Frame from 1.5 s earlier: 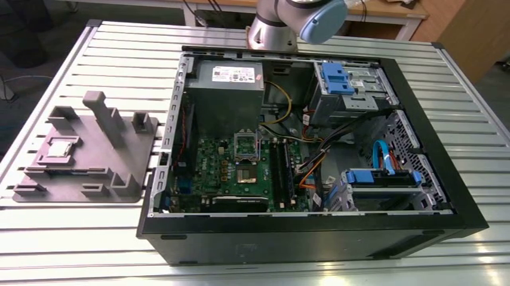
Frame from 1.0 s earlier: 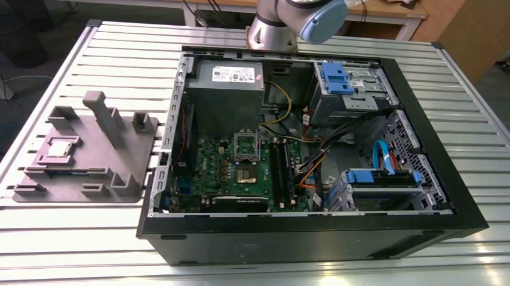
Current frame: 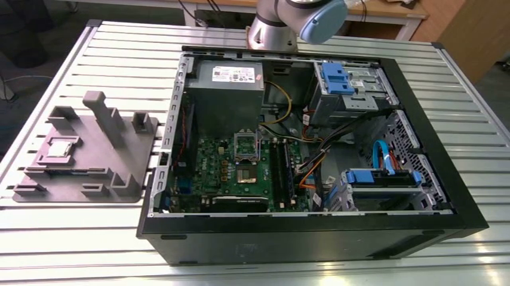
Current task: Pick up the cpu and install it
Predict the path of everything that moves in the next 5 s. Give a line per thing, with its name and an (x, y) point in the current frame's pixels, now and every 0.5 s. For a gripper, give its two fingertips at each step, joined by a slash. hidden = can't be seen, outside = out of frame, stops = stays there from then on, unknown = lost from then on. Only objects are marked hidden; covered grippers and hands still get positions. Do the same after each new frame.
gripper: outside outside outside (1, 94)/(1, 94) (3, 95)/(2, 95) (4, 97)/(3, 97) (5, 97)/(4, 97) (6, 98)/(5, 98) (6, 99)/(6, 99) stops

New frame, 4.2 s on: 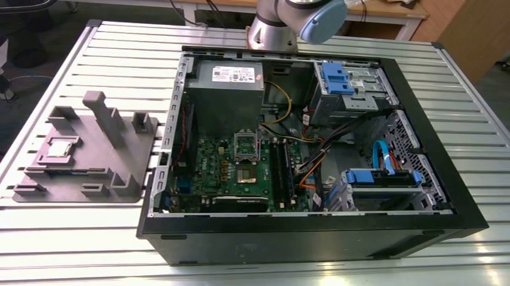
gripper: (7, 100)/(6, 100) (7, 100)/(7, 100) (9, 102)/(9, 102) (11, 104)/(10, 104) (12, 106)/(12, 106) (14, 107)/(13, 107) (14, 108)/(14, 108) (15, 109)/(15, 109) (17, 111)/(17, 110) stops

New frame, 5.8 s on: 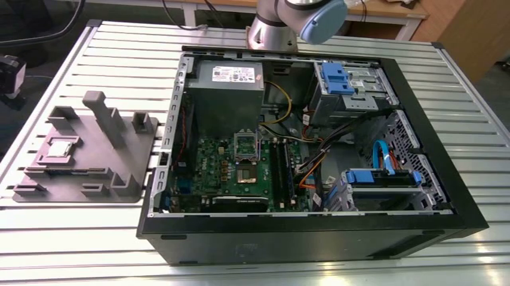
gripper: (22, 117)/(22, 117) (25, 120)/(25, 120) (28, 123)/(27, 123) (30, 125)/(29, 125) (31, 127)/(31, 127) (33, 129)/(32, 129) (34, 130)/(34, 130) (35, 131)/(35, 131) (36, 132)/(36, 132) stops

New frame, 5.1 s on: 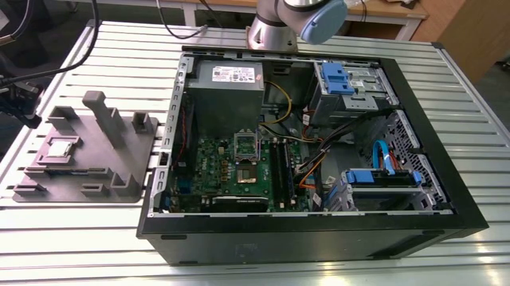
gripper: (39, 135)/(38, 135) (40, 136)/(40, 136) (42, 138)/(41, 138) (43, 140)/(43, 140) (45, 143)/(44, 143) (47, 144)/(46, 144) (50, 145)/(50, 145) (54, 146)/(54, 146) (56, 147)/(56, 147) (58, 149)/(58, 149) (59, 150)/(58, 150)

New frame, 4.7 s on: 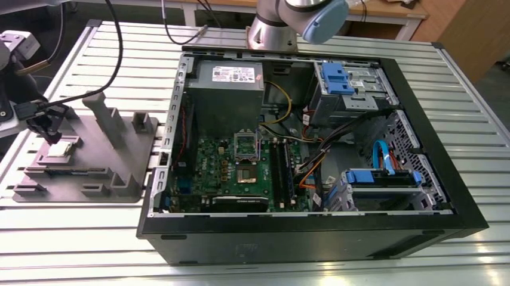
gripper: (58, 150)/(58, 150) (58, 151)/(58, 151) (58, 152)/(58, 152) (58, 152)/(58, 152) (58, 152)/(58, 152) (62, 152)/(54, 152) (67, 152)/(49, 151) (69, 152)/(46, 151) (71, 154)/(49, 153) stops

